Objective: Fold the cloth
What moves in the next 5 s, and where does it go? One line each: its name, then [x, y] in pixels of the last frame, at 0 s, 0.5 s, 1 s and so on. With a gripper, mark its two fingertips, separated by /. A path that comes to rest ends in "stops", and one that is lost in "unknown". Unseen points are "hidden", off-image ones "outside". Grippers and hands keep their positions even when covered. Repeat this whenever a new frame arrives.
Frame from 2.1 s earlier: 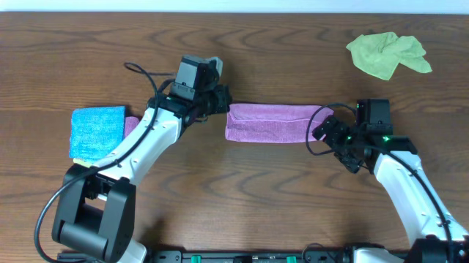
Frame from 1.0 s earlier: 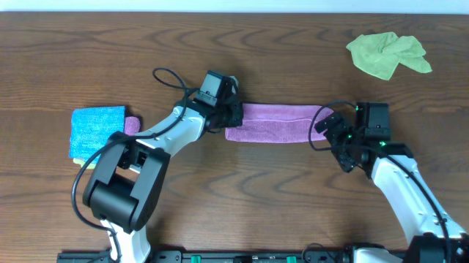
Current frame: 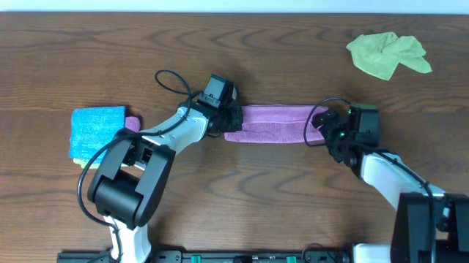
purple cloth: [278, 123] [278, 123] [278, 124] [276, 125] [275, 127] [270, 125] [264, 124] [261, 124] [257, 124] [247, 124] [231, 126]
left gripper: [237, 127]/[237, 129] [237, 127]/[237, 129] [237, 127]/[237, 129] [236, 128]/[236, 130] [236, 128]/[236, 130] [235, 128]/[235, 130] [235, 128]/[235, 130] [237, 123]/[237, 125] [232, 108]/[232, 110] [217, 89]/[217, 91] [203, 85]/[203, 87]
right gripper: [314, 123]/[334, 159] [317, 123]/[328, 146] [318, 133]/[322, 139] [317, 136]/[319, 140] [315, 138]/[318, 142] [306, 130]/[307, 133] [293, 128]/[293, 132] [285, 130]/[285, 133] [278, 128]/[278, 132] [267, 125]/[267, 129] [247, 125]/[247, 129]

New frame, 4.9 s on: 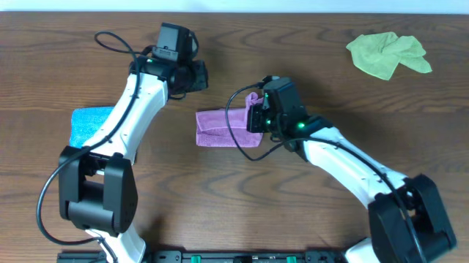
purple cloth: [232, 126] [227, 127] [225, 125] [223, 123] [220, 124] [215, 126] [213, 127] [211, 128] [209, 128] stops
left gripper: [204, 83]/[204, 85] [195, 91]/[195, 93] [195, 107]/[195, 109] [196, 124]/[196, 127] [196, 132]/[195, 135] [192, 131]/[192, 133] [184, 119]/[183, 121] [176, 111]/[176, 114] [168, 114]/[167, 116] [159, 117]/[158, 119] [151, 119]/[151, 122]
right gripper: [248, 125]/[248, 129] [243, 126]/[243, 130] [241, 123]/[241, 126] [239, 118]/[239, 122] [230, 121]/[230, 125] [217, 128]/[218, 131] [213, 131]/[213, 134] [206, 135]/[207, 139] [199, 140]/[200, 143] [191, 141]/[192, 144] [181, 141]/[185, 143]

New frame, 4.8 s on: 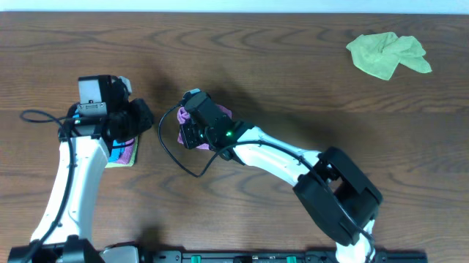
left gripper: [152, 119]/[151, 121] [151, 120]/[150, 122] [155, 118]/[150, 125] [159, 115]/[151, 131] [159, 115]/[150, 136] [161, 126]/[150, 152] [163, 143]/[148, 172] [167, 152]/[149, 189] [173, 149]/[158, 197] [171, 151]/[160, 201] [174, 143]/[163, 192]
right gripper: [183, 140]/[185, 144] [176, 142]/[186, 142] [191, 134]/[207, 132] [245, 139]/[264, 140] [295, 165]/[318, 173] [325, 167]/[352, 183] [335, 164]/[362, 182] [340, 163]/[366, 183] stops

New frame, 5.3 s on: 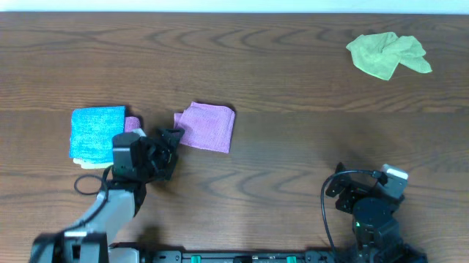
purple cloth: [204, 127] [205, 127] [205, 127] [210, 124] [211, 124] [213, 124] [216, 125] [221, 127] [217, 132] [203, 126] [158, 115]
left gripper: [183, 130]/[169, 177] [188, 125]/[173, 169] [195, 120]/[178, 162] [198, 119]/[182, 153] [198, 121]/[187, 144] [197, 124]/[192, 135] [200, 125]/[197, 130] [205, 124]/[203, 128] [201, 127]/[199, 131] [193, 122]/[190, 126] [150, 115]/[149, 120]

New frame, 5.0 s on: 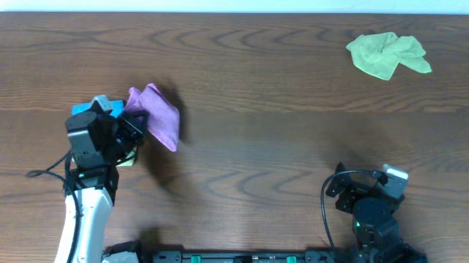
purple cloth: [155, 114] [131, 102] [122, 101] [112, 100] [105, 105] [99, 114] [95, 123] stops
left gripper: [147, 115]/[146, 119] [122, 102]/[123, 106] [112, 102]/[113, 106] [102, 102]/[104, 107] [93, 110]/[95, 114] [85, 122]/[87, 127] [81, 133]/[83, 137] [80, 132]/[86, 139] [79, 127]/[90, 139] [110, 116]/[110, 142] [161, 117]/[153, 148]

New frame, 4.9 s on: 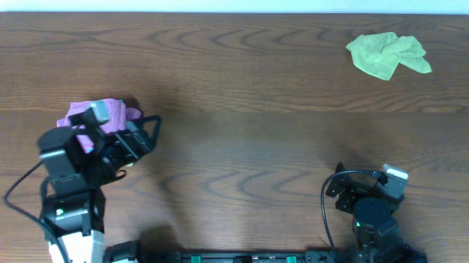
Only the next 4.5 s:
left gripper: [159, 117]/[152, 147] [170, 117]/[160, 151] [157, 129]/[132, 147] [156, 154]/[119, 160] [157, 176]/[117, 178] [158, 183]/[121, 183] [166, 187]/[130, 186] stops

